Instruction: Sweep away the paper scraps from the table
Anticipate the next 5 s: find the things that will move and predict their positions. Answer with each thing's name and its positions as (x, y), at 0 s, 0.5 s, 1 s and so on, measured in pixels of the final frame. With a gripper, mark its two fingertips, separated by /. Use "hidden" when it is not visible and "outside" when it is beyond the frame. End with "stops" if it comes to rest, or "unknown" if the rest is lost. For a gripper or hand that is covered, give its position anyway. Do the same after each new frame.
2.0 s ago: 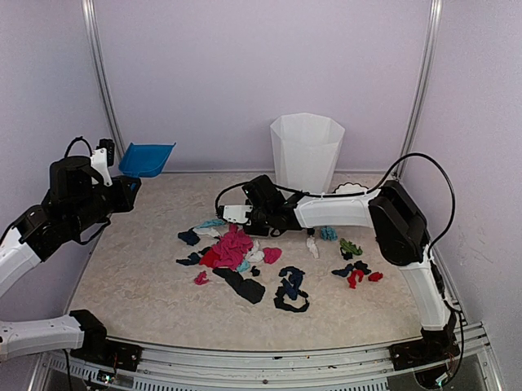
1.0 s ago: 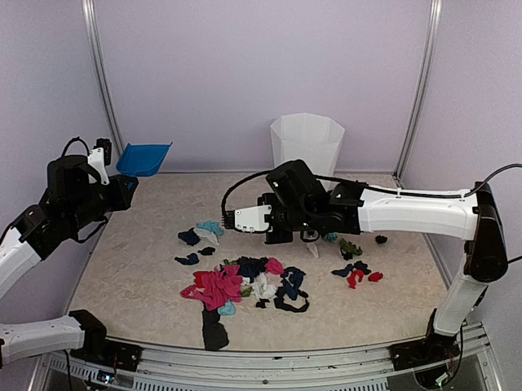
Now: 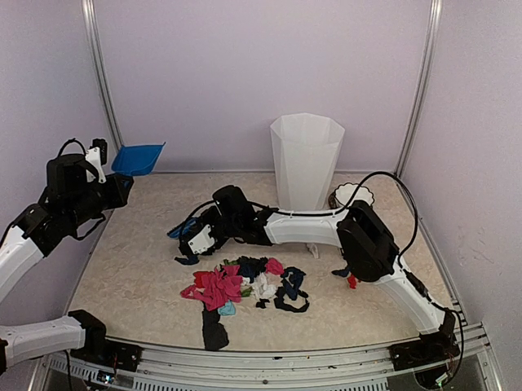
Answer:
blue hand brush: (184, 229) (218, 245) hidden hidden hidden hidden (283, 240) hidden hidden (390, 247) (341, 252)
green scrap: hidden (351, 247) (351, 247) (351, 247) (351, 247) (351, 247) (351, 247) (351, 247) (351, 247) (351, 247) (323, 259)
teal scrap: hidden hidden hidden hidden (326, 236) (318, 243) (310, 251) (308, 252) (308, 252) (308, 252) (301, 254)
robot's right gripper: (192, 231)/(192, 231) (221, 247)/(221, 246) (258, 214)/(258, 213) (324, 212)/(324, 211) (331, 218)/(331, 217) (323, 219)/(323, 218) (302, 235)/(302, 235) (316, 206)/(316, 205) (388, 205)/(389, 204) (383, 235)/(383, 235) (349, 242)/(349, 241)

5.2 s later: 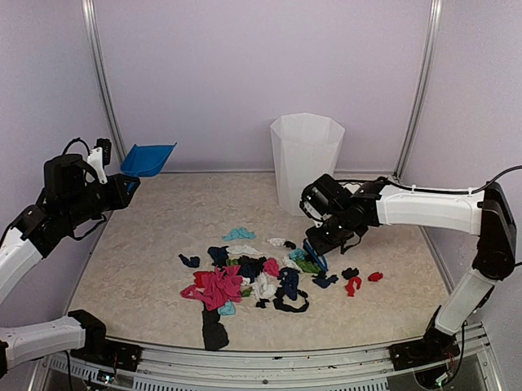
blue hand brush: (315, 255) (356, 264) (388, 274) (360, 283) (326, 268) (353, 220) (346, 196) (339, 174) (319, 183) (289, 185) (278, 190)
white waste bin: (307, 163) (307, 163) (307, 163) (307, 163) (307, 163) (307, 163) (307, 163) (306, 163) (291, 161) (259, 159) (235, 158)
green scrap: (308, 266) (304, 268) (301, 270) (300, 270) (294, 269) stops
curved red scrap: (353, 286) (353, 286) (352, 286) (343, 290) (316, 297) stops
teal scrap: (297, 255) (293, 255) (289, 255) stops
robot's right gripper: (317, 245)/(317, 245) (358, 227)/(359, 227) (382, 260)/(383, 260) (348, 270)/(349, 270) (322, 254)/(323, 254) (349, 200)/(350, 200) (364, 163)/(364, 164) (344, 173)/(344, 173) (326, 180)/(326, 180) (290, 183)/(291, 183) (279, 189)/(279, 189)

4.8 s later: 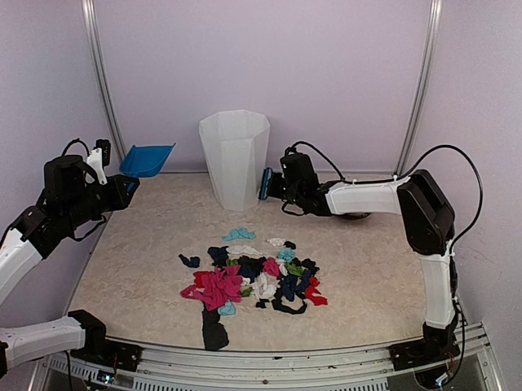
blue hand brush: (268, 184) (295, 200) (256, 245) (217, 290) (217, 311) (240, 293) (271, 276) (242, 262) (196, 272) (187, 275) (215, 267)
large pink scrap: (219, 287) (219, 287) (219, 287) (219, 287) (219, 284) (236, 267) (264, 252) (257, 261) (255, 266) stops
wide black scrap: (214, 329) (214, 329) (214, 329) (214, 329) (214, 329) (231, 310) (262, 293) (259, 301) stops
small navy scrap: (190, 261) (190, 261) (190, 261) (190, 261) (190, 261) (190, 261) (190, 261) (190, 261) (190, 261) (198, 259) (224, 249)
crumpled navy scrap: (218, 255) (218, 255) (218, 255) (218, 255) (218, 255) (217, 252) (219, 253) (218, 253) hidden hidden (230, 248)
large red scrap: (201, 279) (201, 279) (201, 279) (201, 279) (201, 279) (213, 272) (237, 265) (232, 270) (232, 271) (232, 271) (236, 269)
green scrap: (294, 269) (294, 269) hidden hidden hidden hidden hidden (311, 266) stops
long navy scrap: (288, 286) (288, 286) (288, 286) (288, 286) (288, 286) (288, 286) (302, 284) stops
crumpled white scrap: (263, 286) (263, 286) (263, 286) (263, 286) hidden hidden (285, 279) stops
robot's right gripper: (274, 182)/(274, 182) (302, 199)/(302, 199) (286, 212)/(287, 212) (233, 278)/(234, 278) (229, 299)/(229, 299) (252, 283)/(252, 283) (282, 266)/(282, 266) (256, 252)/(256, 252) (203, 260)/(203, 260) (198, 268)/(198, 268) (233, 259)/(233, 260)

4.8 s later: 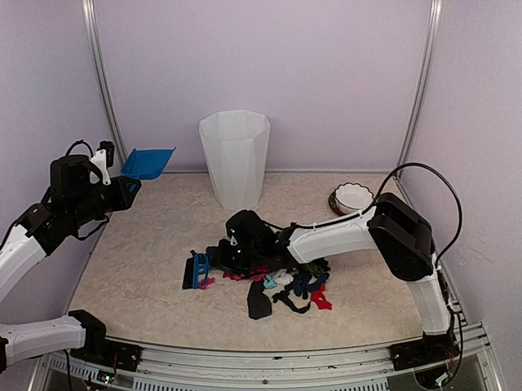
blue dustpan: (146, 165) (146, 165) (162, 180) (187, 213) (221, 283) (222, 313) (223, 327) (226, 325) (229, 312) (230, 298) (228, 291)
blue hand brush: (198, 270) (243, 262) (273, 242) (303, 225) (315, 224) (317, 226) (316, 225) (299, 223) (271, 236) (252, 256) (248, 265)
large pink scrap: (254, 267) (261, 266) (263, 262) (263, 260) (263, 260) (263, 260) (263, 260) (263, 260) (255, 269) (243, 282) (235, 283)
wide black scrap: (259, 301) (252, 301) (250, 300) (249, 300) (249, 300) (249, 300) (249, 300) (249, 300) (246, 303) (238, 305) (230, 299)
small navy scrap: (210, 254) (247, 241) (247, 242) (246, 242) (246, 242) (246, 242) (246, 242) (246, 242) (239, 244) (229, 249) (222, 250)
crumpled navy scrap: (218, 253) (249, 241) (249, 240) (248, 239) (248, 239) (248, 239) (248, 239) (248, 239) (242, 241) hidden hidden
large red scrap: (232, 271) (243, 265) (241, 263) (239, 261) (239, 261) (239, 261) (239, 261) (239, 261) (234, 262) (226, 265) (219, 265)
robot's left gripper: (134, 185)/(139, 184) (134, 185)/(139, 184) (140, 189)/(145, 188) (169, 231)/(174, 231) (199, 302)/(204, 304) (198, 339)/(203, 342) (197, 346)/(202, 348) (205, 344)/(210, 347) (209, 328)/(214, 330) (214, 316)/(219, 318) (215, 310)/(220, 311)
robot's right gripper: (213, 263)/(214, 263) (255, 256)/(255, 256) (277, 233)/(278, 233) (315, 220)/(315, 220) (327, 218)/(327, 217) (327, 219)/(327, 219) (325, 221)/(325, 221) (309, 216)/(309, 216) (276, 239)/(276, 238) (262, 258)/(263, 258) (254, 268)/(255, 268)

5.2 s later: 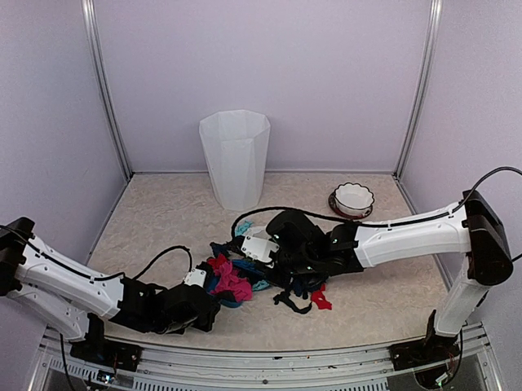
blue dustpan: (228, 287) (228, 281) (230, 276) (232, 254) (235, 218) (238, 178) (245, 130) (247, 125) (246, 123) (246, 120) (251, 116)
blue hand brush: (249, 267) (262, 252) (291, 231) (308, 222) (316, 222) (321, 223) (321, 225) (318, 228) stops
large pink scrap: (231, 280) (230, 274) (234, 269) (236, 246) (239, 210) (242, 170) (248, 121) (251, 115) (246, 124) (240, 135) hidden
wide black scrap: (226, 296) (225, 290) (228, 286) (230, 263) (233, 226) (236, 184) (242, 130) (238, 119) hidden hidden hidden
robot's left gripper: (212, 305)/(217, 307) (212, 302)/(217, 304) (216, 297)/(221, 299) (220, 285)/(225, 286) (222, 255)/(228, 256) (219, 193)/(225, 193) (230, 145)/(235, 145) (230, 135)/(235, 135) (231, 137)/(235, 135) (231, 132)/(233, 127) (238, 128)/(238, 123)
robot's right gripper: (256, 267)/(256, 266) (264, 251)/(264, 251) (298, 226)/(298, 225) (319, 225)/(319, 225) (328, 224)/(329, 223) (331, 224)/(331, 223) (330, 225)/(330, 225) (328, 228)/(329, 227) stops

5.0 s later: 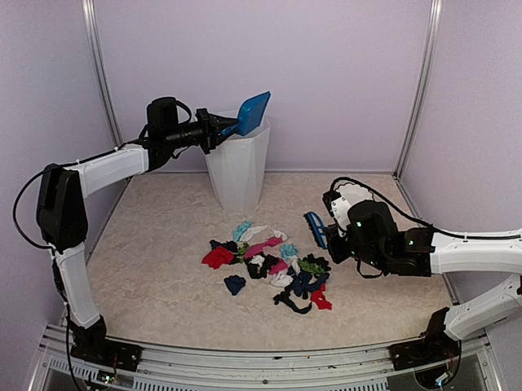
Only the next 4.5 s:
blue dustpan: (251, 116) (242, 99) (218, 116) (194, 137) (173, 158) (173, 179) (168, 177) stops
blue hand brush: (316, 230) (316, 231) (283, 234) (248, 238) (213, 241) (190, 244) (221, 249) (262, 248) (259, 246) (223, 266)
light blue scrap: (241, 230) (241, 230) hidden hidden hidden hidden (245, 226) (258, 229) stops
large red scrap: (218, 257) (218, 257) (218, 257) (218, 257) (218, 258) (218, 259) (230, 257) (270, 257) (269, 259) (232, 283)
teal scrap: (288, 251) (288, 251) hidden hidden hidden hidden hidden hidden (302, 253) hidden
robot's left gripper: (238, 128)/(238, 123) (230, 115)/(229, 110) (213, 106)/(212, 102) (179, 137)/(181, 134) (154, 177)/(158, 176) (153, 199)/(157, 199) stops
robot's right gripper: (327, 230)/(328, 229) (326, 230)/(327, 230) (323, 232)/(323, 232) (287, 231)/(287, 231) (226, 237)/(226, 237) (200, 241)/(200, 241) (235, 245)/(235, 245) (278, 244)/(279, 244) (278, 233)/(278, 233) (233, 270)/(233, 270)

